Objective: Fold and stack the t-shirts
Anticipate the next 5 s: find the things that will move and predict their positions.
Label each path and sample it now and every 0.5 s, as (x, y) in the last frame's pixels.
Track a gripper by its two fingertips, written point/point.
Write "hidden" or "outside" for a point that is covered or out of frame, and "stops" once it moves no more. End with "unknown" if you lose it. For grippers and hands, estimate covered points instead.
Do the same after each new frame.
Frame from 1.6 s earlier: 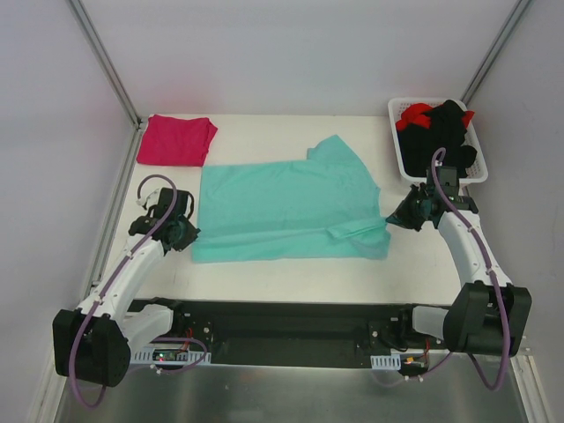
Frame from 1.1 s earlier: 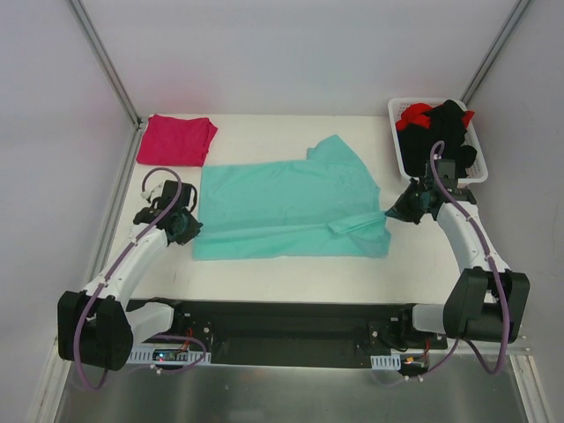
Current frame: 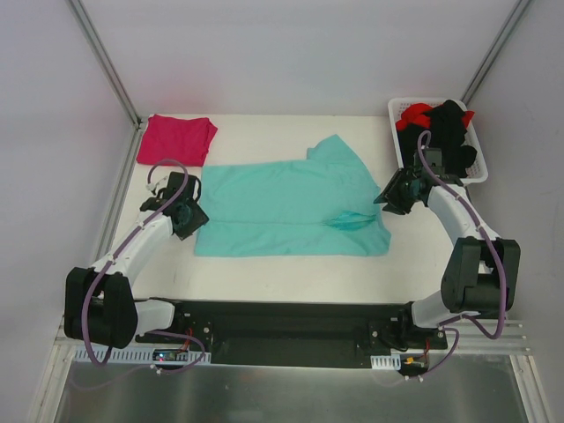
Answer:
robot's left gripper: (191, 231)/(202, 223) (192, 227)/(205, 216) (199, 237)/(212, 227) (202, 218)/(210, 212) (203, 213)/(211, 208) (204, 218)/(212, 213) (204, 222)/(211, 218) (207, 221)/(208, 220) (206, 223)/(207, 222) (205, 225)/(206, 224) (212, 210)/(214, 209)
robot's right gripper: (376, 201)/(383, 207) (372, 200)/(384, 209) (371, 217)/(383, 226) (370, 214)/(380, 222) (371, 214)/(382, 221) (372, 215)/(382, 222) (372, 215)/(382, 222) (374, 214)/(384, 221) (375, 214)/(385, 221) (372, 214)/(381, 221) (359, 223)/(367, 229)

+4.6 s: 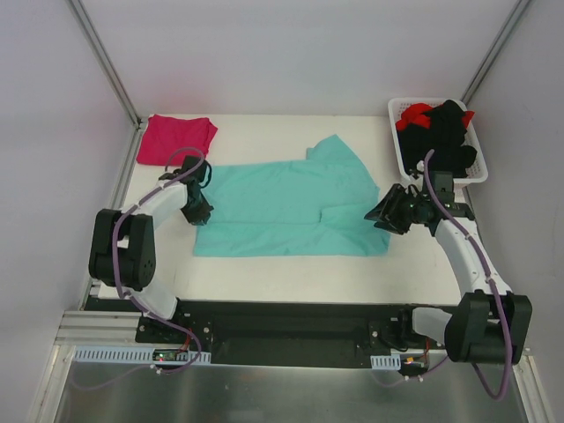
robot's left gripper: (203, 222)/(204, 221) (220, 214)/(222, 213) (230, 220)/(231, 220) (230, 221)/(232, 220) (229, 221)/(231, 221) (229, 223)/(230, 222) (227, 225)/(228, 225) (226, 226)/(227, 226) (226, 227)/(227, 226) (255, 206)/(256, 206) (264, 217)/(266, 216)
robot's right gripper: (366, 217)/(375, 223) (358, 223)/(366, 229) (353, 208)/(359, 214) (335, 207)/(341, 212) (314, 203)/(320, 207) (320, 196)/(328, 199) (322, 213)/(330, 217) (317, 203)/(323, 207) (317, 201)/(324, 205) (344, 181)/(353, 185) (350, 219)/(359, 223)

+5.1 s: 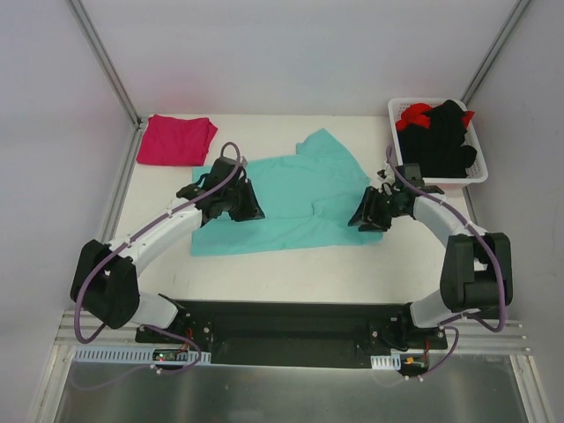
robot's left gripper: (263, 215)/(265, 215) (259, 217)/(261, 216) (256, 218)/(258, 217) (255, 219)/(257, 219) (252, 222)/(254, 221) (244, 225)/(246, 225) (238, 225)/(240, 225) (235, 227)/(236, 226) stops
robot's right gripper: (350, 223)/(359, 228) (348, 228)/(357, 232) (347, 208)/(356, 213) (347, 199)/(356, 204) (347, 208)/(356, 212) (351, 203)/(360, 207) (352, 187)/(362, 190) (347, 186)/(357, 189) (358, 193)/(370, 196) (363, 217)/(375, 218) (359, 215)/(371, 215)

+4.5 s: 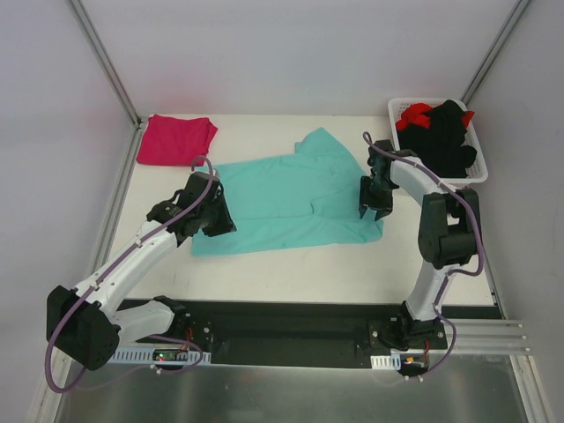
robot's right gripper: (362, 217)/(375, 218) (359, 215)/(371, 216) (362, 210)/(375, 210) (355, 190)/(367, 191) (347, 190)/(356, 191) (353, 187)/(362, 188) (356, 188)/(365, 189) (355, 188)/(361, 189) (358, 189)/(359, 189) (356, 186)/(357, 186) (353, 183)/(353, 183)

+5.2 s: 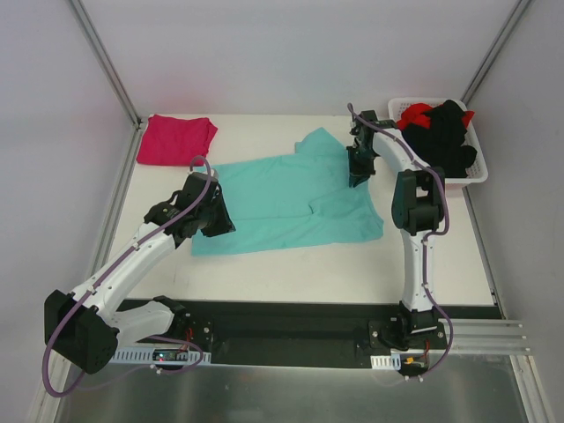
robot's left gripper: (233, 228)/(235, 227) (232, 226)/(233, 225) (226, 214)/(227, 213) (229, 231)/(230, 231) (210, 233)/(212, 233) (200, 247)/(203, 245) (202, 253)/(204, 252) stops
robot's right gripper: (351, 185)/(354, 185) (345, 181)/(365, 182) (349, 189)/(371, 191) (348, 230)/(371, 232) (358, 228)/(382, 229) (358, 229)/(383, 229) (356, 230)/(380, 231) (362, 222)/(372, 223) (362, 225)/(375, 225) (361, 221)/(364, 221) (370, 225)/(371, 225)

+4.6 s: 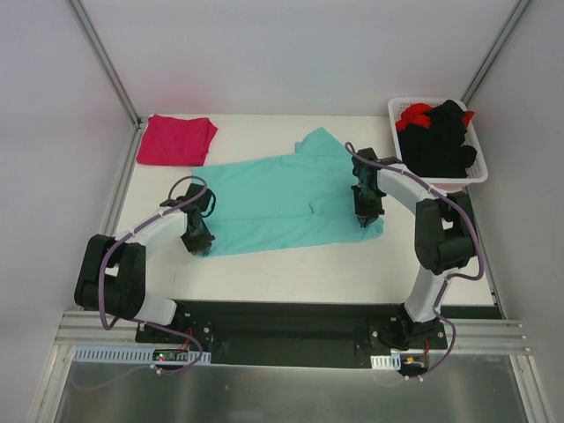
teal t-shirt: (288, 198) (288, 198) (289, 199) (291, 206) (293, 219) (292, 225) stops
robot's left gripper: (204, 252)/(205, 251) (205, 252)/(206, 251) (206, 252)/(207, 252) (206, 253)/(207, 253) (204, 266)/(205, 266) (205, 276)/(205, 276) (198, 255)/(199, 255) (198, 231)/(202, 228) (216, 188)/(223, 184) (217, 174)/(224, 170) (217, 170)/(224, 165)
robot's right gripper: (363, 225)/(365, 225) (374, 228)/(374, 228) (374, 231)/(374, 231) (373, 246)/(373, 246) (378, 264)/(378, 264) (377, 274)/(377, 274) (373, 256)/(374, 256) (364, 210)/(381, 212) (341, 164)/(353, 168) (337, 146)/(346, 150) (339, 152)/(348, 155)

